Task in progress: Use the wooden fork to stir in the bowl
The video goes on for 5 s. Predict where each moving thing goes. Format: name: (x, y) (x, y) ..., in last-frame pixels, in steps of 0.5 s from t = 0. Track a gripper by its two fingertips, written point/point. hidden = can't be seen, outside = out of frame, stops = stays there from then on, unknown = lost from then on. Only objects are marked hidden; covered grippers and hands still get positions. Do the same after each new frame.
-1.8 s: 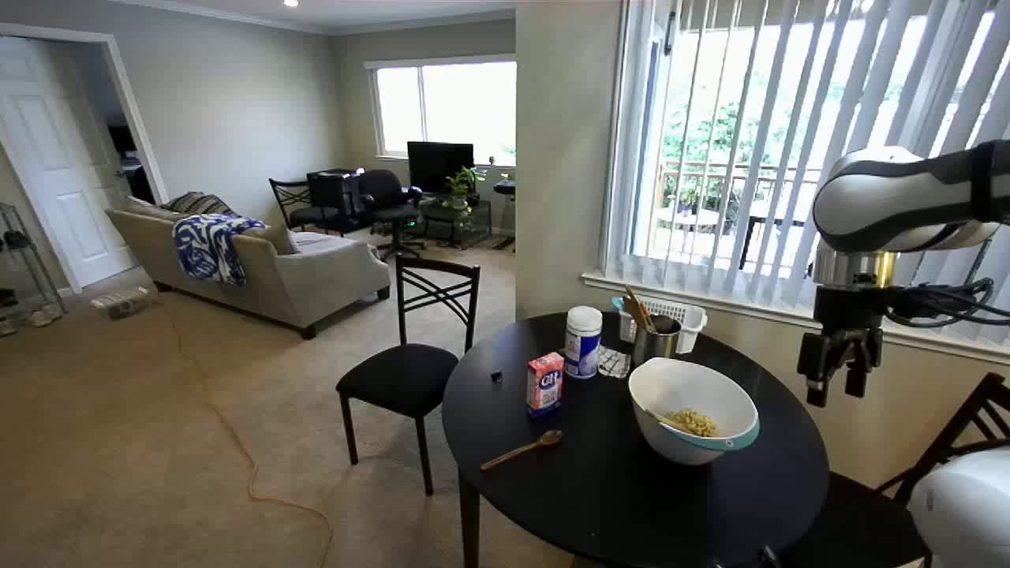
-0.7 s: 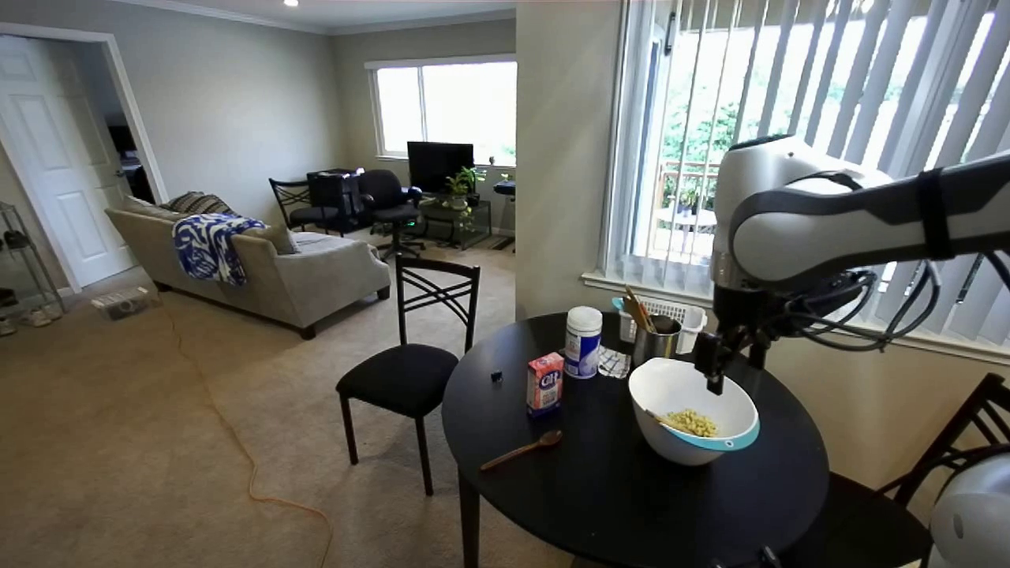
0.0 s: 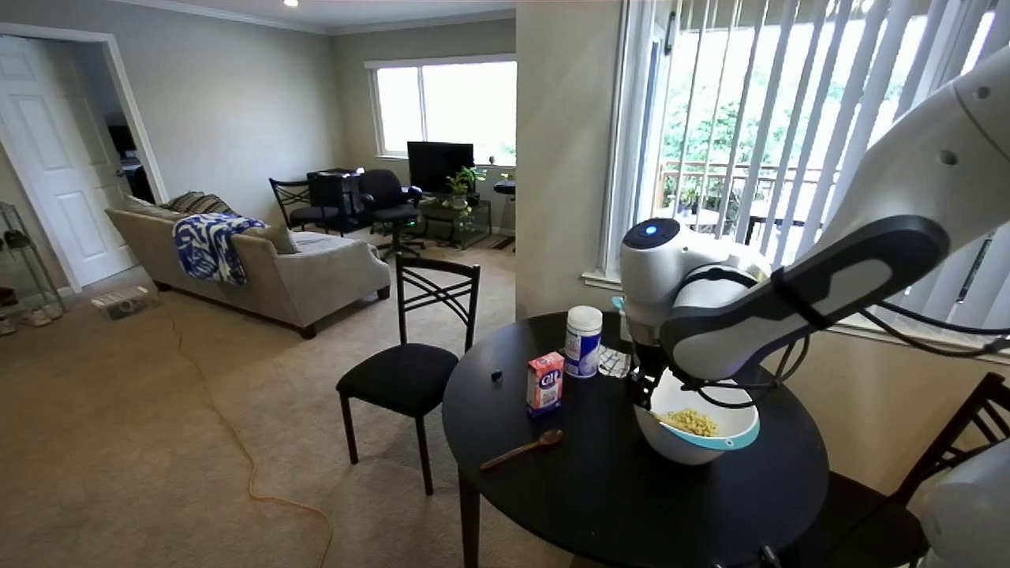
gripper: (673, 372)/(646, 405) (668, 369)/(643, 401) (666, 368)/(641, 400) (653, 376)/(633, 410) (657, 396)/(638, 431) (671, 396)/(649, 427) (670, 393)/(646, 422) (663, 393)/(648, 409) (661, 398)/(643, 417) (666, 396)/(641, 426) (668, 402)/(648, 426)

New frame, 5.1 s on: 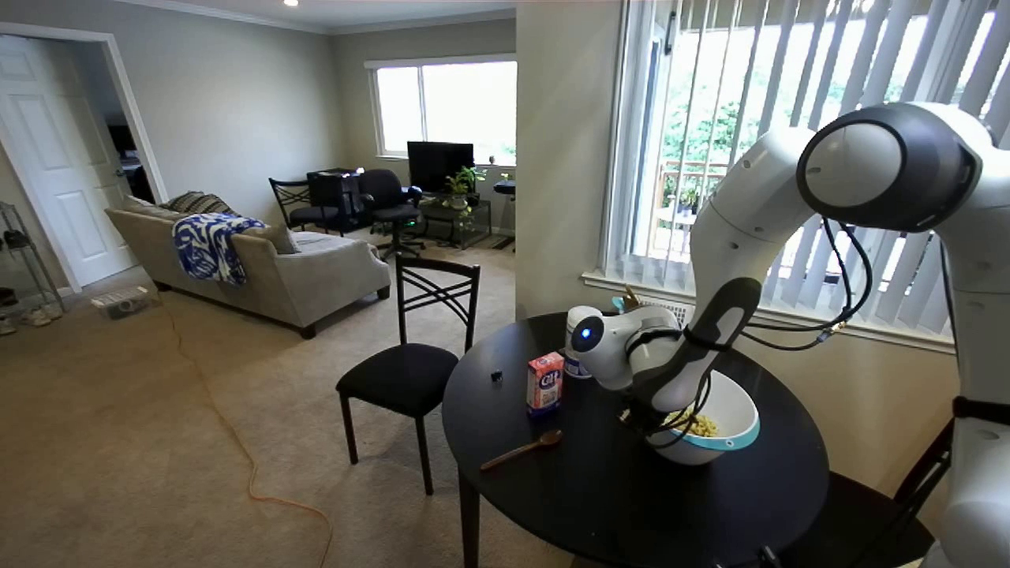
wooden fork: (674, 424) (678, 419) (683, 414) (690, 409) (687, 405) (683, 400) (679, 393) (677, 380) (676, 359) (680, 368) (693, 390)
gripper: (668, 403)/(649, 425) (664, 409)/(657, 417) (667, 400)/(663, 404) (680, 390)/(676, 394) (688, 395)/(683, 397) (684, 390)/(678, 391) (682, 380)/(676, 381) (679, 342)/(673, 343) (677, 335)/(671, 336) (679, 341)/(674, 342) (691, 360)/(685, 360)

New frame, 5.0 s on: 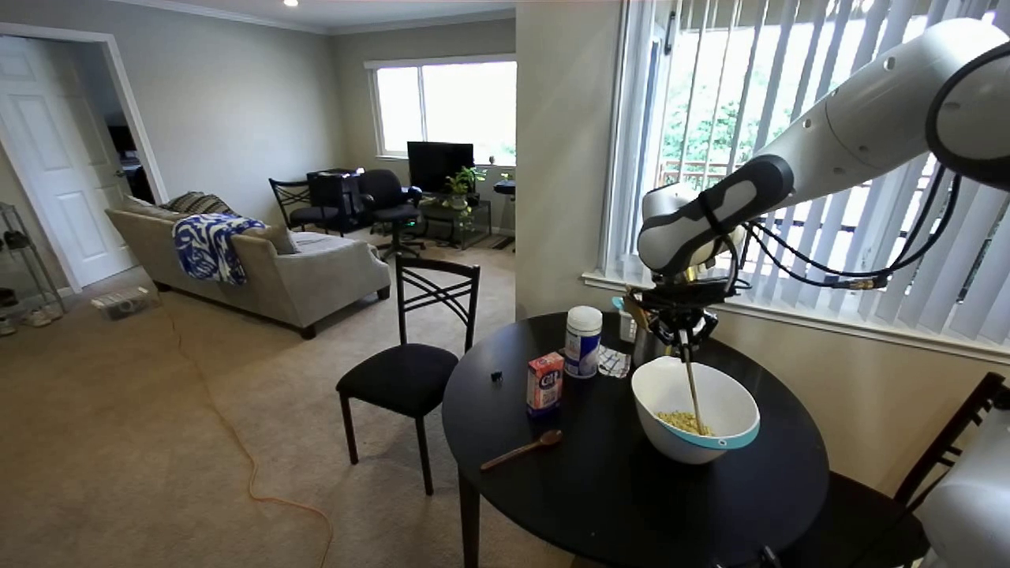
wooden fork: (693, 390) (671, 396) (678, 394) (686, 391) (693, 398) (719, 403) (729, 408) (729, 414) (721, 416) (697, 415) (691, 416)
white mixing bowl with teal handle: (694, 410) (706, 415) (711, 418) (715, 421) (715, 421) (715, 421) (721, 420) (722, 420) (723, 423) (725, 432) (717, 434)
gripper: (691, 360)/(685, 360) (671, 362)/(666, 362) (685, 358)/(680, 357) (690, 360)/(685, 358) (696, 366)/(691, 364) (721, 371)/(716, 370) (729, 374)/(724, 373) (732, 382)/(726, 382) (725, 388)/(719, 388) (702, 393)/(696, 392) (689, 385)/(683, 384)

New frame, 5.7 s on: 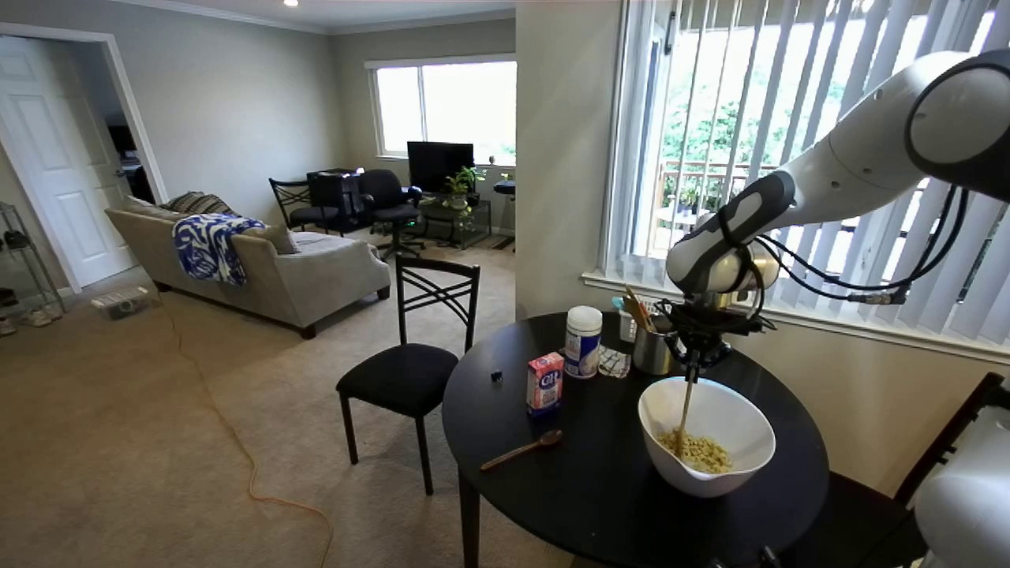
wooden fork: (683, 417) (702, 418) (718, 420) (721, 425) (722, 429) (702, 428) (687, 422) (676, 414) (682, 410) (689, 407) (718, 412)
gripper: (693, 381)/(687, 380) (709, 378)/(703, 377) (721, 381)/(715, 381) (723, 389)/(717, 389) (723, 395)/(717, 395) (705, 394)/(699, 393) (693, 389)/(687, 388) (684, 384)/(678, 382) (683, 382)/(678, 380) (695, 371)/(690, 369) (722, 370)/(716, 369)

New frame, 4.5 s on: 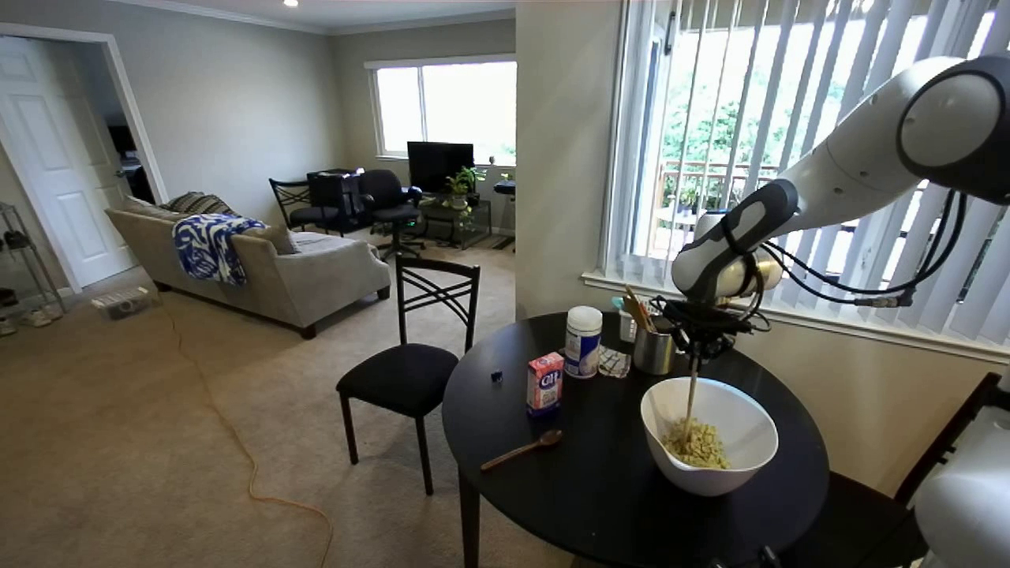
wooden fork: (690, 407) (718, 412) (719, 422) (706, 426) (688, 420) (678, 414) (678, 411) (693, 409) (722, 422) (726, 430) (701, 427)
white mixing bowl with teal handle: (709, 435) (711, 436) (716, 437) (716, 437) (715, 437) (713, 436) (711, 434) (710, 434) (720, 435) (729, 439) (729, 439)
gripper: (697, 370)/(691, 368) (723, 371)/(718, 370) (720, 382)/(714, 382) (707, 395)/(701, 395) (690, 391)/(684, 389) (682, 380)/(677, 378) (682, 378)/(678, 376) (698, 378)/(693, 376) (723, 389)/(717, 388) (724, 397)/(718, 397) (705, 395)/(699, 394)

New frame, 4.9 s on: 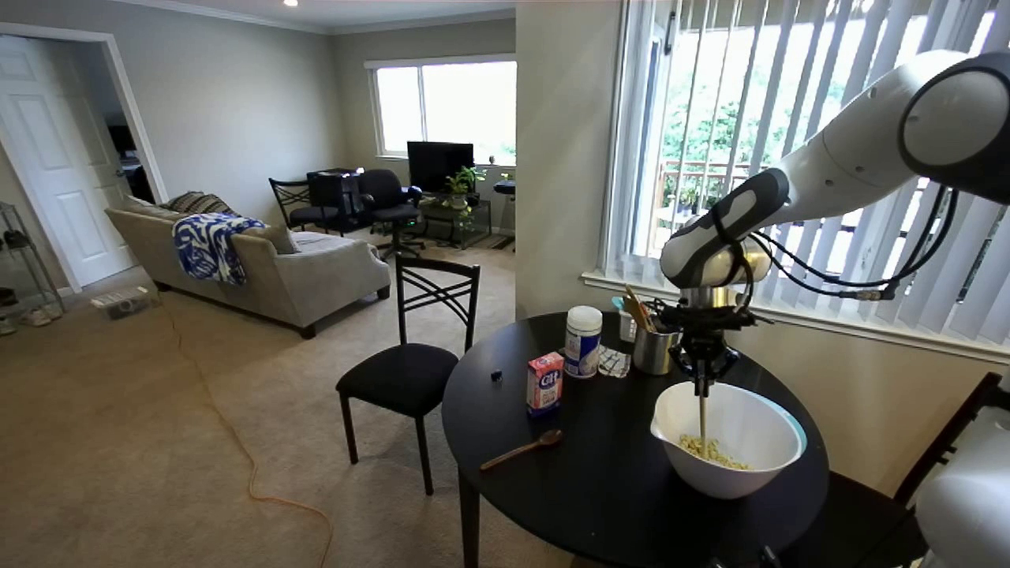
wooden fork: (702, 428) (696, 423) (693, 418) (689, 413) (686, 409) (692, 404) (705, 407) (725, 410) (726, 419) (718, 420) (708, 420)
gripper: (706, 396)/(700, 395) (701, 391)/(695, 390) (696, 384)/(691, 382) (695, 381)/(689, 379) (695, 376)/(690, 373) (703, 370)/(697, 368) (719, 364)/(713, 362) (732, 366)/(727, 365) (729, 377)/(723, 376) (716, 381)/(710, 380) (712, 382)/(707, 381)

